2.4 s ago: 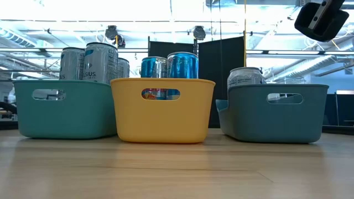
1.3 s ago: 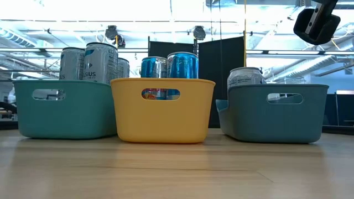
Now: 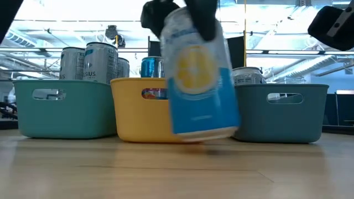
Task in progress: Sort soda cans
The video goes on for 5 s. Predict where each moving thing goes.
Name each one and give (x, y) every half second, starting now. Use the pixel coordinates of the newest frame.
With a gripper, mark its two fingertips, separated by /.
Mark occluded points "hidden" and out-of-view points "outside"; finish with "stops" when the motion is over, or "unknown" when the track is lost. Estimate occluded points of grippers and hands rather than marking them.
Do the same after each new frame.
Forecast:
Spindrift lemon sparkling water can: (200, 76) (210, 81) (220, 86) (225, 87) (228, 88) stops
robot's left gripper: (182, 59)/(206, 37) (189, 69)/(221, 48) (193, 69)/(235, 44) (197, 64)/(242, 30) outside outside outside outside outside outside (20, 65)/(35, 32)
robot's right gripper: outside outside outside outside outside outside outside (273, 11)/(273, 11) (274, 11)/(274, 11) (275, 10)/(275, 10) outside

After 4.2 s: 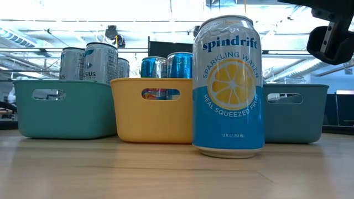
Spindrift lemon sparkling water can: (228, 88) (228, 88) (229, 88) (232, 89) (245, 89) (258, 89) (264, 90) stops
Spindrift lemon sparkling water can: hidden hidden hidden (159, 83) (173, 85) (187, 87) (193, 87) stops
robot's left gripper: outside outside (87, 56)/(110, 28) (151, 65)/(192, 41) (168, 66)/(213, 44) (171, 67)/(225, 38) (170, 38)/outside outside (142, 3)/outside (95, 20)/outside (74, 19)/outside
robot's right gripper: (274, 11)/(274, 11) (283, 5)/(283, 5) outside outside outside outside outside outside outside outside outside

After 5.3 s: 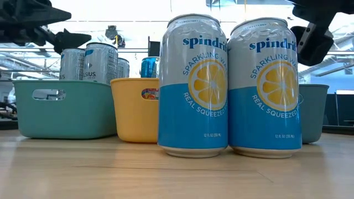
robot's left gripper: (90, 35)/(70, 15) (92, 39)/(74, 21) (92, 39)/(74, 21) (92, 40)/(75, 21) (94, 40)/(79, 28) (93, 48)/(77, 33) (96, 53)/(81, 38) stops
robot's right gripper: (270, 6)/(270, 6) (269, 7)/(269, 7) (256, 6)/(256, 6) outside outside outside outside outside outside outside outside/(214, 1)

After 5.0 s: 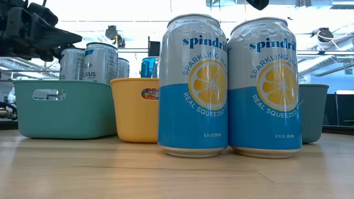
Spindrift lemon sparkling water can: (264, 90) (264, 90) (264, 90) (264, 90) (281, 78) (303, 112) (311, 119) (312, 120) (322, 120) (328, 96) (320, 15)
robot's right gripper: outside/(214, 1) outside/(220, 12) outside/(231, 9) outside/(250, 30) (246, 40)/(219, 62) (240, 33)/(222, 55) (303, 19)/(258, 54) (326, 101)/(260, 105) (344, 161)/(270, 140) (351, 147)/(291, 136) outside/(286, 3)

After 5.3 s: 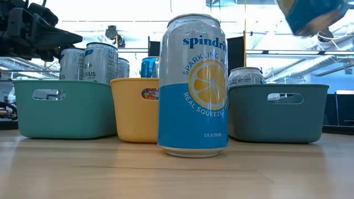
Spindrift lemon sparkling water can: (307, 4) (287, 48) (290, 67) (301, 88) (308, 96) stops
blue-gray plastic basket: (274, 113) (274, 113) (283, 114) (286, 114) stops
white and blue can with nutrition label: (246, 100) (246, 100) (252, 99) (258, 99) stops
robot's right gripper: outside (263, 27)/(272, 39) (268, 55)/(276, 63) (266, 60)/(277, 67) (265, 58)/(276, 64) outside outside outside (190, 11)/(187, 44) (187, 35)/(185, 58) (196, 60)/(190, 77)

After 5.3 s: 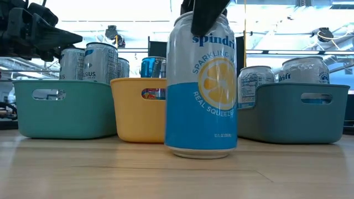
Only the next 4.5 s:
Spindrift lemon sparkling water can: (305, 97) (305, 97) (307, 97) (314, 97) stops
Spindrift lemon sparkling water can: (201, 87) (236, 40) (268, 34) (275, 79) (274, 83) (273, 87) (272, 86) (272, 86) (271, 87) (270, 90)
robot's right gripper: (206, 68)/(196, 80) (228, 17)/(222, 41) (258, 18)/(254, 28) (266, 64)/(260, 64) (266, 79)/(261, 76) (270, 78)/(266, 75) (273, 61)/(271, 62) (258, 14)/(267, 35) (265, 32)/(277, 48) (279, 63)/(294, 66)

